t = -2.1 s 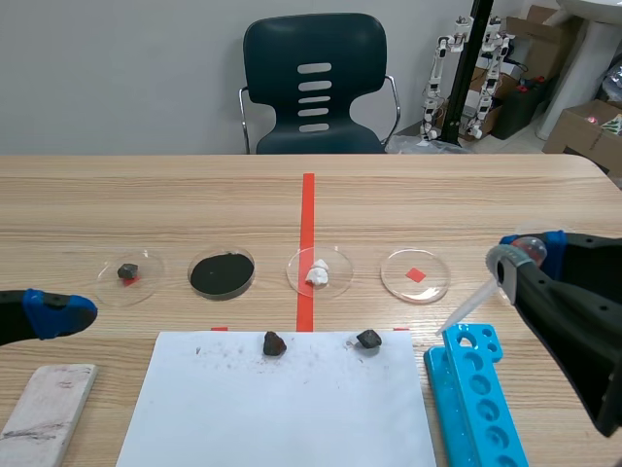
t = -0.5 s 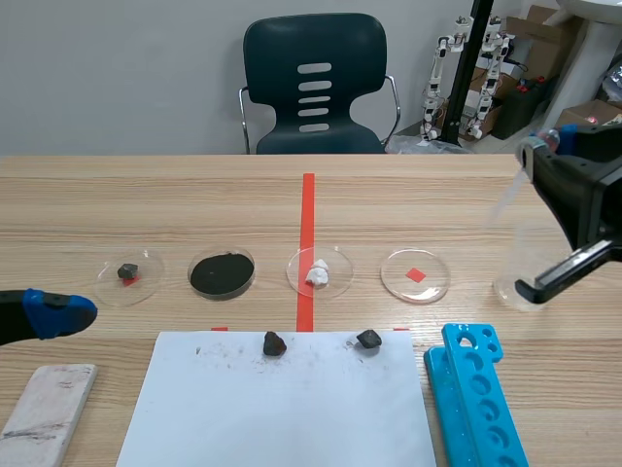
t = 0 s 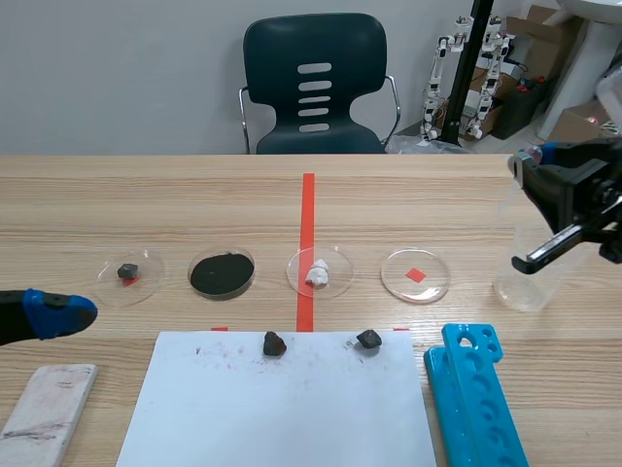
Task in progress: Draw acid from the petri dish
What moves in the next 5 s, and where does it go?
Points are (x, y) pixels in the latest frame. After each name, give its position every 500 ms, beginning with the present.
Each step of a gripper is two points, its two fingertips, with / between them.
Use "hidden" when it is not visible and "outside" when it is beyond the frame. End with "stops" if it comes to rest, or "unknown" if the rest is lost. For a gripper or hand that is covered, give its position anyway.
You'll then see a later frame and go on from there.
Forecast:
clear plastic dropper: (516, 184) (467, 218) (461, 233) (448, 236) (448, 244) stops
robot's right gripper: (525, 158)/(527, 156) (473, 192)/(475, 191) (468, 207)/(470, 206) (452, 207)/(453, 206) (456, 221)/(458, 221) stops

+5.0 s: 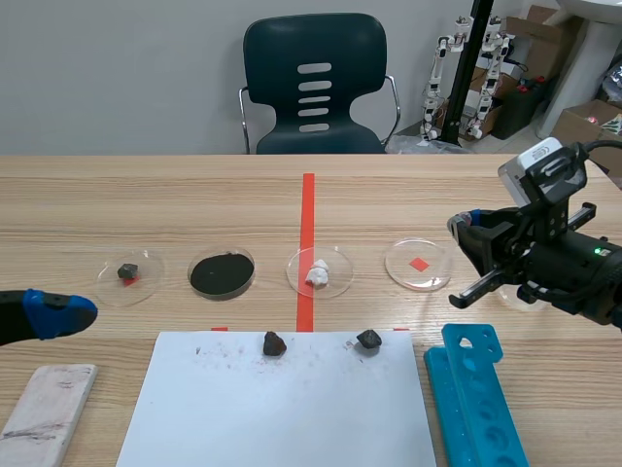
clear plastic dropper: (451, 246) (451, 245) (451, 245) (451, 245) (455, 235) (459, 221) (464, 208) (469, 200) (472, 204) (470, 219) (467, 231)
robot's right gripper: (457, 221)/(458, 220) (456, 222)/(459, 220) (455, 221)/(460, 218) (455, 221)/(460, 218) (460, 220)/(465, 217) (473, 179)/(478, 175) (474, 175)/(479, 172) (476, 170)/(481, 165) (492, 168)/(498, 163) (480, 198)/(486, 192) (480, 199)/(486, 193)

